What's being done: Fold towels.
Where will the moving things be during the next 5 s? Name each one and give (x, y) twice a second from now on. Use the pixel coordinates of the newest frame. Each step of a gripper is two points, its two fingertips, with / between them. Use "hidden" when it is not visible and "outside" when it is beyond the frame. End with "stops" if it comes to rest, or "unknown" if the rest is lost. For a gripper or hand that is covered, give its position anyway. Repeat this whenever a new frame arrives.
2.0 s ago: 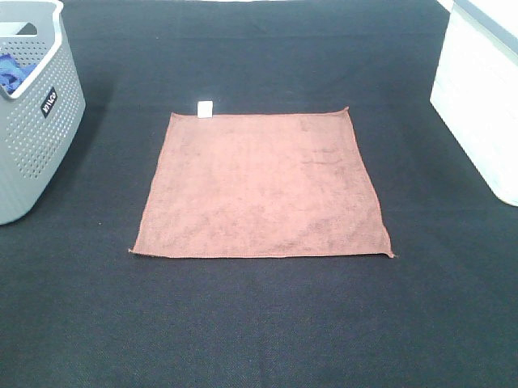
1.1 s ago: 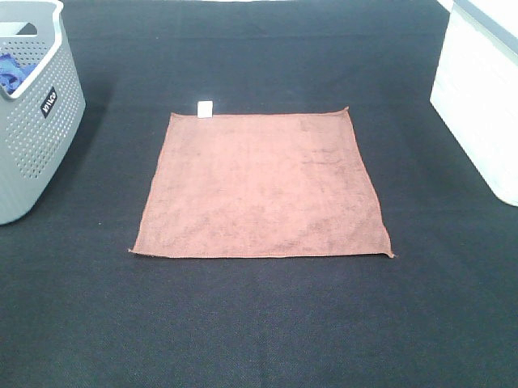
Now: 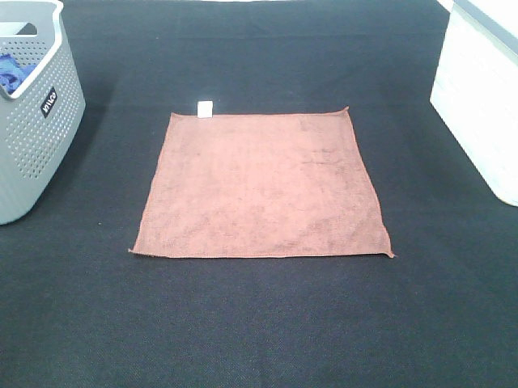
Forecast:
left gripper: outside outside outside outside outside outside outside (39, 193)/(11, 211) (108, 204)/(69, 224) (151, 217)/(114, 237) (159, 226)/(123, 247)
right gripper: outside outside outside outside outside outside outside (470, 170)/(511, 191) (416, 205)/(481, 223) (376, 200)/(428, 220) (359, 222)/(408, 242)

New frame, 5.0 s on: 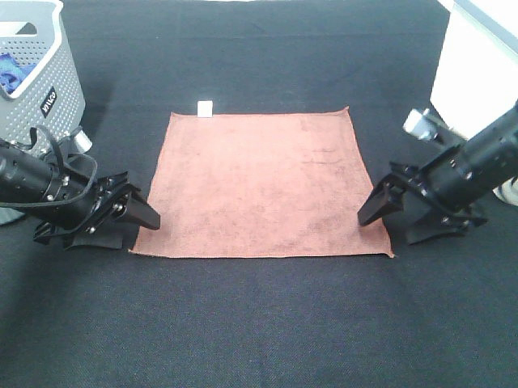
salmon-pink towel: (262, 188) (261, 188) (262, 188) (263, 210) (263, 218) (260, 201) (257, 175) (256, 167) (257, 171) stops
left gripper: (159, 226)/(123, 247) (190, 222)/(152, 240) (177, 240)/(172, 243) (163, 271)/(157, 275) (160, 273)/(154, 276) (169, 220)/(164, 223) (172, 145)/(167, 148) (177, 131)/(161, 138) (186, 128)/(146, 140) (186, 155)/(147, 174) (183, 169)/(166, 177)
right gripper: (359, 222)/(408, 242) (323, 218)/(363, 231) (346, 235)/(351, 237) (363, 268)/(369, 270) (367, 268)/(373, 270) (349, 213)/(356, 215) (334, 145)/(341, 146) (329, 139)/(345, 144) (327, 143)/(364, 154) (338, 157)/(384, 166) (342, 160)/(388, 169)

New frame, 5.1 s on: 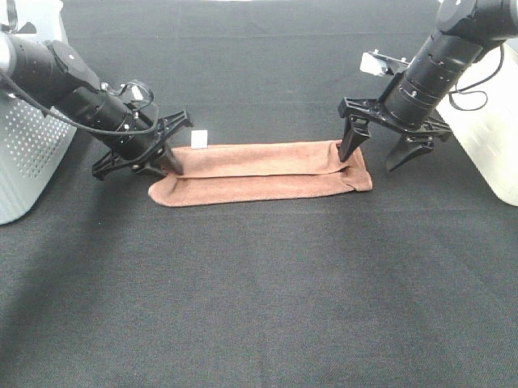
salmon-pink towel: (259, 172) (239, 167) (221, 159) (251, 165) (263, 167) stops
left gripper: (182, 171)/(172, 175) (156, 151)/(151, 154) (168, 120)/(161, 122) (264, 116)/(249, 125) (330, 110)/(291, 133) (293, 61)/(254, 92) (236, 12)/(197, 41) (236, 17)/(198, 45) (232, 27)/(192, 53) (185, 11)/(136, 25) outside
right gripper: (342, 160)/(388, 169) (342, 160)/(388, 169) (342, 160)/(388, 169) (342, 160)/(388, 169) (342, 160)/(388, 169) (308, 127)/(348, 146) (264, 83)/(293, 117) (269, 136)/(297, 167) (291, 134)/(321, 155) (322, 98)/(368, 117) (400, 54)/(461, 61)

